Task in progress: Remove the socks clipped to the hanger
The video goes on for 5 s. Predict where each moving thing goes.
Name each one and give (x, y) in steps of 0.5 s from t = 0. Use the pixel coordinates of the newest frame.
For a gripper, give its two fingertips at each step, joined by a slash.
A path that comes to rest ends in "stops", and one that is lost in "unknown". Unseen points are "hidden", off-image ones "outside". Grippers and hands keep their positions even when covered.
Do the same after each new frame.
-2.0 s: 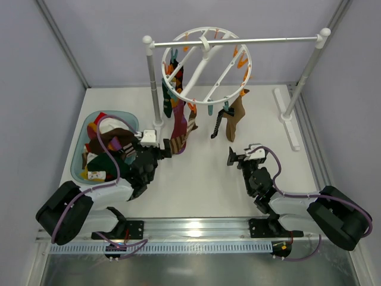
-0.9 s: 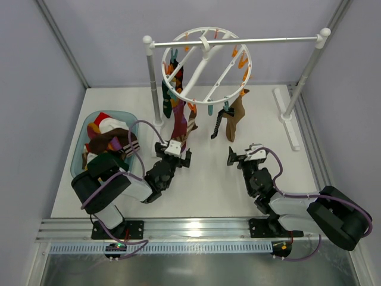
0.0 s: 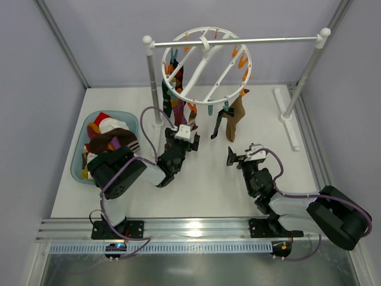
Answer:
brown and cream striped sock: (185, 134) (183, 134) (182, 134) (184, 136) (185, 137) (187, 138) hidden hidden hidden (176, 146) (143, 137)
green dotted Christmas sock: (167, 98) (168, 94) (169, 92) (167, 98) (167, 98) (167, 98) (167, 98) (167, 98) (167, 103) (168, 107) (168, 102)
robot's left gripper: (178, 128)/(196, 132) (180, 136)/(180, 136) (180, 142)/(180, 142) (186, 146)/(186, 146) (189, 147)/(189, 148) (191, 148)/(191, 148) (192, 149)/(192, 149) (192, 149)/(192, 149) (190, 149)/(190, 149) (183, 145)/(183, 145) (150, 128)/(150, 128)
robot's right gripper: (229, 146)/(251, 143) (219, 149)/(240, 142) (190, 133)/(214, 124) (172, 121)/(197, 113) (179, 124)/(202, 118) (179, 119)/(200, 115) (180, 112)/(200, 110) (192, 108)/(193, 108) (180, 114)/(203, 111) (209, 133)/(233, 131) (232, 140)/(255, 142)

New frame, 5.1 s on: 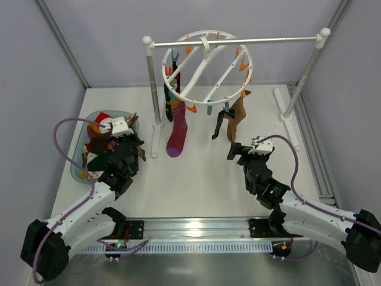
brown and cream striped sock: (134, 134) (131, 130) (121, 127) hidden (113, 131) stops
robot's left gripper: (133, 125)/(133, 125) (123, 107)/(123, 107) (117, 112)/(117, 112) (112, 120)/(113, 119) (104, 129)/(120, 114) (116, 131)/(135, 120) (148, 111)/(170, 110) (152, 110)/(173, 113) (159, 112)/(179, 116) (173, 113)/(173, 113) (173, 124)/(173, 124)
robot's right gripper: (233, 142)/(255, 144) (239, 143)/(260, 146) (238, 142)/(259, 145) (237, 143)/(258, 145) (238, 143)/(259, 146) (239, 143)/(259, 146) (239, 145)/(259, 147) (239, 144)/(260, 147) (239, 144)/(259, 147) (239, 144)/(259, 147) (226, 147)/(247, 146)

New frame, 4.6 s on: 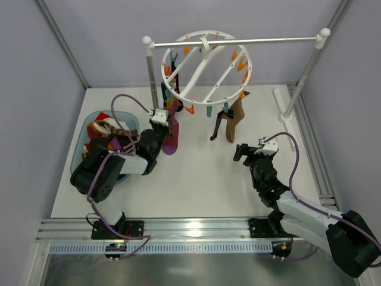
maroon and purple sock: (171, 128) (177, 135) (192, 140) (206, 144) (205, 146) (204, 147) (203, 148) (202, 150) (193, 148) (161, 141) (127, 141)
green dotted Christmas sock: (167, 100) (167, 102) (170, 108) (174, 116) (178, 123) (177, 122) (176, 121) (176, 121) (179, 119) (180, 119) (171, 115)
robot's left gripper: (172, 115)/(172, 115) (179, 130)/(179, 130) (194, 140)/(194, 140) (209, 144)/(210, 144) (213, 146)/(214, 146) (213, 147)/(213, 147) (214, 147)/(214, 147) (214, 148)/(214, 148) (205, 148)/(205, 148) (150, 118)/(150, 118) (114, 130)/(114, 130)
robot's right gripper: (238, 145)/(259, 147) (218, 144)/(239, 142) (200, 126)/(224, 122) (196, 111)/(222, 104) (191, 117)/(214, 107) (190, 117)/(210, 108) (195, 115)/(211, 110) (203, 109)/(208, 108) (199, 119)/(223, 113) (224, 117)/(250, 114) (225, 118)/(251, 115)

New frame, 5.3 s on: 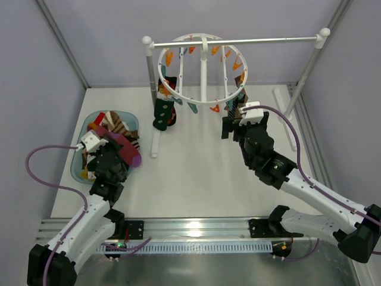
maroon and purple sock: (118, 145) (111, 148) (117, 149) (119, 150) (121, 152) (122, 152) (123, 153) stops
green dotted Christmas sock: (163, 110) (174, 113) (167, 112) (173, 115) stops
robot's left gripper: (105, 132)/(105, 132) (97, 135)/(97, 135) (102, 139)/(111, 131) (103, 140)/(120, 125) (107, 139)/(125, 125) (109, 138)/(126, 124) (123, 141)/(140, 129) (121, 143)/(139, 132) (126, 150)/(144, 140) (134, 152)/(153, 144) (152, 150)/(174, 148)

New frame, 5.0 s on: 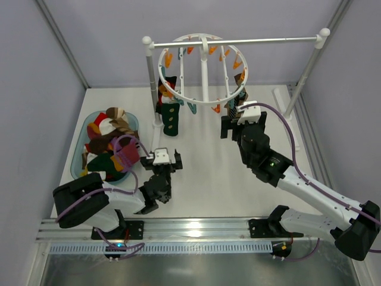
green dotted Christmas sock: (170, 114) (170, 114) (170, 114) (171, 116) (172, 117) (191, 130) (203, 137) (209, 139) hidden hidden hidden
robot's left gripper: (153, 150)/(175, 148) (153, 116)/(176, 113) (157, 112)/(179, 112) (166, 112)/(177, 112) (171, 120)/(171, 120) (194, 134)/(194, 134) (205, 148)/(205, 148) (215, 150)/(215, 150) (219, 152)/(219, 152) (219, 155)/(219, 155) (220, 156)/(220, 156)
robot's right gripper: (225, 120)/(250, 116) (230, 122)/(255, 120) (231, 123)/(256, 120) (231, 123)/(256, 120) (229, 124)/(254, 121) (218, 129)/(242, 123) (207, 126)/(233, 119) (198, 112)/(224, 105) (193, 114)/(216, 108) (200, 116)/(218, 114) (206, 117)/(217, 115)

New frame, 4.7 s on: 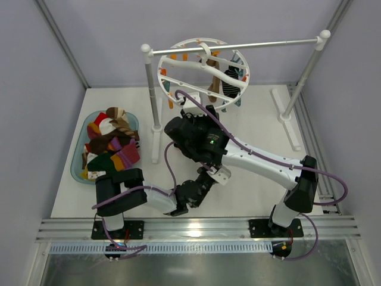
green dotted Christmas sock: hidden hidden hidden hidden (125, 117) (124, 127) (119, 131) (117, 132) (116, 133) (114, 134) (113, 135)
robot's left gripper: (220, 156)/(220, 156) (220, 157)/(220, 158) (221, 160)/(221, 160) (192, 143)/(192, 143) (136, 113)/(136, 113) (120, 121)/(120, 121) (107, 133)/(107, 132) (100, 140)/(114, 125) (107, 144)/(122, 130) (134, 146)/(154, 139) (145, 131)/(167, 128)
robot's right gripper: (203, 116)/(218, 114) (211, 117)/(215, 116) (203, 118)/(226, 116) (220, 130)/(245, 128) (225, 133)/(251, 131) (226, 135)/(251, 132) (226, 135)/(251, 132) (226, 136)/(251, 133) (225, 137)/(250, 134) (227, 137)/(252, 134) (229, 138)/(254, 136)

